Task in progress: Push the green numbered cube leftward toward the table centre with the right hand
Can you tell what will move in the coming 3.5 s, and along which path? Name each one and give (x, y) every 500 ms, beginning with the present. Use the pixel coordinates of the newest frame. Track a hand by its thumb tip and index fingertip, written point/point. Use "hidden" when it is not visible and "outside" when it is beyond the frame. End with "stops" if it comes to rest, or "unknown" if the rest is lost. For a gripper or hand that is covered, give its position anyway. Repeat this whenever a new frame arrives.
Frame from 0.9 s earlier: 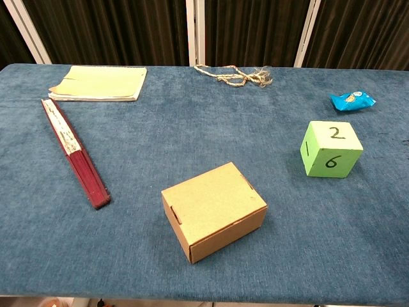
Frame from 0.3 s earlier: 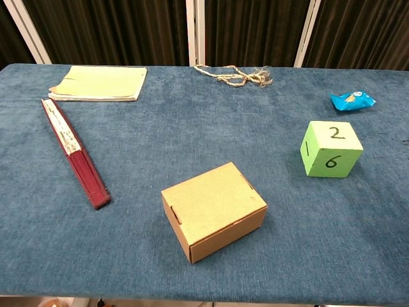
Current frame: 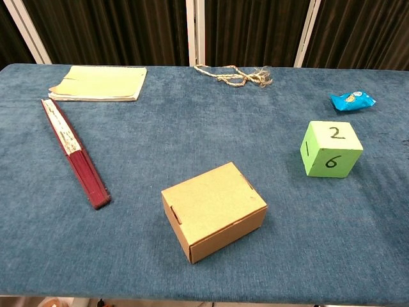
green numbered cube: (330, 149) (328, 149) (318, 147) (299, 144) (282, 145) (275, 150) (279, 153) (279, 153)
five-fingered robot hand: outside (398, 126)/(362, 128) (371, 126)/(336, 125) (328, 121)/(297, 121) (288, 112)/(264, 127) (260, 116)/(251, 147) (261, 124)/(251, 146) (268, 112)/(231, 93)

